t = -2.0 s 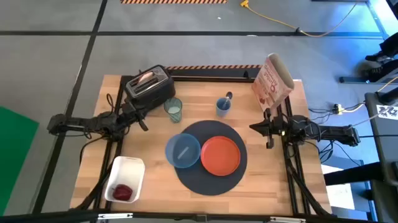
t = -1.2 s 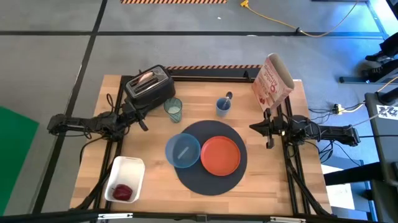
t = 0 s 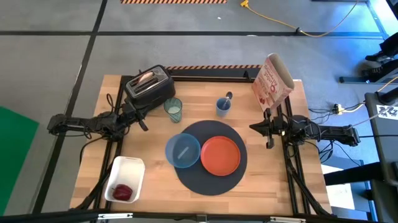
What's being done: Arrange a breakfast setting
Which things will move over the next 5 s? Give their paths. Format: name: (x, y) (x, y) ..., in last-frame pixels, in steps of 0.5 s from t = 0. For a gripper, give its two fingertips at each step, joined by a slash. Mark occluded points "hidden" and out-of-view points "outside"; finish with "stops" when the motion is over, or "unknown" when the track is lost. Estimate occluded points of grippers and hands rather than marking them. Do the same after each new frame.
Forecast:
robot's left gripper: (153, 105)/(153, 105) (153, 105)/(153, 105) (153, 105)/(153, 105) (149, 99)/(149, 99) (146, 97)/(149, 101) (149, 102)/(151, 106) (151, 105)/(152, 108) (152, 106)/(153, 110) (150, 102)/(151, 106) (149, 100)/(150, 104) (147, 99)/(149, 103)
robot's right gripper: (250, 127)/(250, 127) (250, 127)/(250, 127) (252, 123)/(252, 123) (252, 115)/(253, 115) (253, 107)/(259, 101) (256, 98)/(263, 91) (272, 87)/(284, 78) (283, 88)/(297, 83) (280, 87)/(290, 81) (280, 90)/(288, 85) (279, 89)/(284, 87)

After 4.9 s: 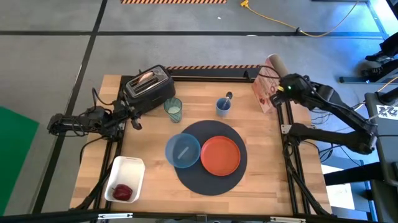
pink cereal bag: (271, 83) (275, 74) (257, 76) (241, 84) (225, 101) (213, 109) (208, 112) (202, 114) (188, 124) (165, 124) (157, 132)
robot's left gripper: (147, 99)/(149, 103) (149, 101)/(150, 105) (158, 104)/(160, 113) (170, 104)/(172, 115) (181, 104)/(183, 116) (183, 107)/(185, 123) (185, 113)/(185, 124) (184, 115)/(184, 121) (164, 120)/(163, 127) (142, 116)/(140, 123) (136, 120)/(133, 127)
robot's right gripper: (278, 90)/(285, 86) (285, 79)/(285, 79) (279, 70)/(279, 70) (268, 89)/(268, 89) (251, 96)/(251, 96) (235, 108)/(235, 108) (230, 109)/(230, 109) (230, 110)/(228, 105) (254, 85)/(256, 73) (254, 87)/(257, 76) (243, 88)/(247, 78)

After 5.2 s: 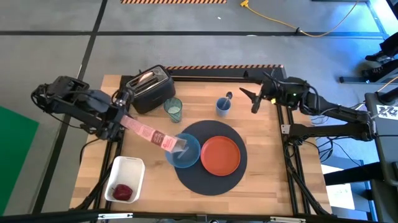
pink cereal bag: (154, 136) (157, 139) (163, 142) (164, 145) (162, 145) (163, 144) (163, 143) stops
robot's left gripper: (134, 120)/(131, 127) (139, 122)/(136, 128) (149, 125)/(144, 130) (153, 128)/(148, 133) stops
robot's right gripper: (240, 88)/(244, 78) (233, 91)/(237, 82) (233, 92)/(237, 84) (233, 93)/(237, 84) (233, 94)/(237, 85) stops

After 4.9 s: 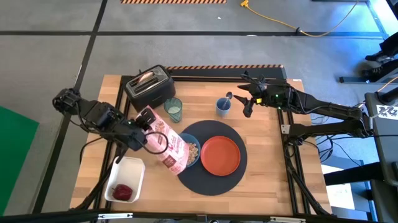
pink cereal bag: (162, 141) (162, 138) (162, 139) (162, 138) (162, 139) (162, 137) (161, 135) (161, 134) (160, 134) (157, 132) (157, 125)
robot's left gripper: (152, 129)/(147, 133) (152, 127)/(147, 131) (153, 128)/(148, 132) (152, 128)/(147, 132) (153, 129)/(148, 132) (152, 127)/(148, 131) (149, 124)/(144, 129) (146, 122)/(142, 127) (143, 121)/(140, 127) (142, 122)/(139, 129) (135, 117)/(133, 124)

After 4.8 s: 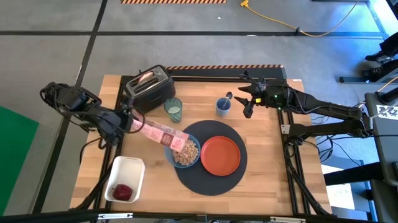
pink cereal bag: (155, 131) (160, 117) (165, 103) (169, 90) (166, 87) (185, 93) (195, 98) (200, 99) (203, 97) (211, 94) (232, 87)
robot's left gripper: (139, 120)/(136, 127) (134, 109)/(133, 116) (142, 103)/(142, 110) (148, 96)/(150, 102) (153, 102)/(153, 107) (170, 104)/(170, 110) (177, 107)/(178, 112) (182, 106)/(183, 111) (182, 102)/(183, 108) (181, 95)/(184, 107) (181, 95)/(185, 108)
robot's right gripper: (235, 97)/(239, 89) (235, 97)/(239, 89) (233, 102)/(236, 94) (231, 102)/(234, 94) (229, 111)/(228, 102) (223, 108)/(221, 98) (219, 103)/(218, 84) (215, 101)/(213, 90) (216, 97)/(215, 93) (220, 95)/(220, 92) (247, 79)/(247, 79)

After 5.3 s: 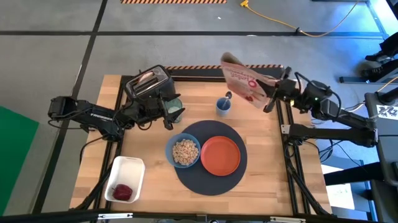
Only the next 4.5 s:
pink cereal bag: (248, 82) (254, 84) (258, 85) (259, 84) stops
robot's right gripper: (256, 79)/(256, 79) (260, 85)/(261, 85) (264, 86)/(264, 86) (264, 86)/(267, 84) (265, 81)/(272, 77) (273, 74)/(280, 68) (270, 76)/(277, 70) (266, 80)/(272, 73) (265, 77)/(270, 69) (242, 83)/(247, 74)

